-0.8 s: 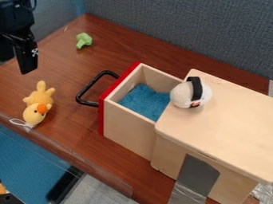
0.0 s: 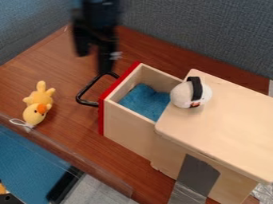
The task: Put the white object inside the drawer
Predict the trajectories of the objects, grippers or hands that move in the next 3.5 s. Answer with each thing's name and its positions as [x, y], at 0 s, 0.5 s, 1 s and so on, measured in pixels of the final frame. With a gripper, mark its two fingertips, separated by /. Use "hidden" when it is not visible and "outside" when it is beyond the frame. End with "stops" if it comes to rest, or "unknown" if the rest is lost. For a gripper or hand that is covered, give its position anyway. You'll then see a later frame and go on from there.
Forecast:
white plush sushi with black band: [191, 93] [191, 93] [190, 93] [187, 93] [162, 89] [132, 84] [136, 88] [145, 91]
black robot gripper: [105, 72]/[83, 55] [143, 86]/[122, 65] [182, 99]/[162, 74] [192, 110]/[174, 88] [167, 106]/[148, 87] [138, 98]/[118, 83] [143, 102]/[123, 87] [148, 101]/[122, 80]

